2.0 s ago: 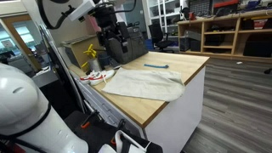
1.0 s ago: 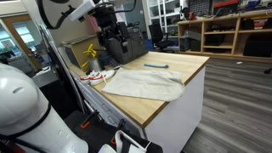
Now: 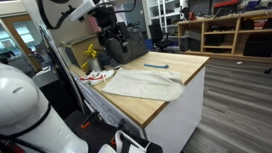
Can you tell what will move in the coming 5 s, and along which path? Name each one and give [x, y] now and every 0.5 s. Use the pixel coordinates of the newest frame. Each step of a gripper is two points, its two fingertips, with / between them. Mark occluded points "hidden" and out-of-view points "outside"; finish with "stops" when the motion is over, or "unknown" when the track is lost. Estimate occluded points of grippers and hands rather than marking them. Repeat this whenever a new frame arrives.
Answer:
gripper: [126, 53]/[112, 55] [132, 61]/[121, 61] [141, 75]/[135, 73] [151, 81]/[147, 78] [161, 81]/[154, 79] [170, 84]/[160, 82] [169, 88]/[159, 86] [166, 89]/[158, 85] [169, 100]/[162, 90] [177, 105]/[170, 92] [172, 108]/[167, 94]

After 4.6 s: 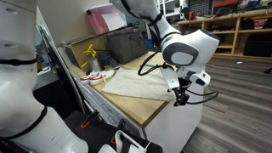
beige cloth bag: [145, 84] [145, 84] [145, 84] [145, 84] [145, 84] [142, 82] [141, 82] stops
gripper: [176, 106]/[170, 93] [172, 108]/[167, 94] [174, 105]/[170, 94] [173, 99]/[172, 96] [173, 94]/[173, 93] [165, 83]/[165, 83] [155, 84]/[155, 84] [148, 91]/[147, 90] [143, 87]/[142, 85] [153, 93]/[148, 85] [167, 102]/[159, 88]

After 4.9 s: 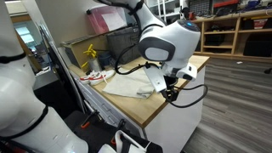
gripper: [167, 101]/[159, 88] [161, 106]/[154, 92] [156, 102]/[150, 88] [153, 99]/[147, 85] [150, 95]/[144, 83] [150, 94]/[144, 82] [150, 92]/[144, 80] [143, 87]/[138, 75] [139, 75]/[135, 63] [142, 76]/[137, 65] [143, 81]/[138, 70]

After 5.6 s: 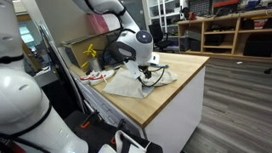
beige cloth bag: [138, 82] [138, 82] [138, 82] [138, 82] [137, 81] [133, 78] [128, 75] [127, 74] [127, 75] [127, 78] [127, 81]
gripper: [147, 78]/[140, 69] [148, 79]/[142, 74] [148, 82]/[146, 80] [151, 80]/[151, 79] [144, 73]/[143, 72] [129, 57]/[129, 57] [119, 46]/[119, 45] [119, 44]/[119, 44] [120, 46]/[120, 45] [122, 52]/[122, 52] [124, 67]/[124, 66]

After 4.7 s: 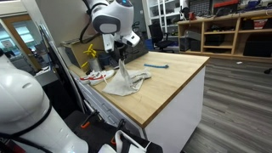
gripper: [123, 60]/[122, 59] [126, 69]/[126, 69] [130, 71]/[130, 71] [126, 73]/[126, 72] [116, 71]/[116, 71] [109, 68]/[109, 68] [114, 65]/[114, 65] [115, 65]/[115, 65] [115, 65]/[115, 65] [114, 63]/[113, 63] [109, 64]/[108, 64]

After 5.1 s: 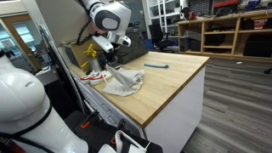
gripper: [108, 66]/[108, 65] [106, 68]/[106, 68] [104, 72]/[104, 71] [102, 76]/[102, 76] [101, 85]/[101, 84] [101, 91]/[101, 90] [99, 88]/[99, 88] [99, 89]/[98, 89] [100, 95]/[97, 93] [104, 82]/[97, 77] [112, 68]/[104, 63]

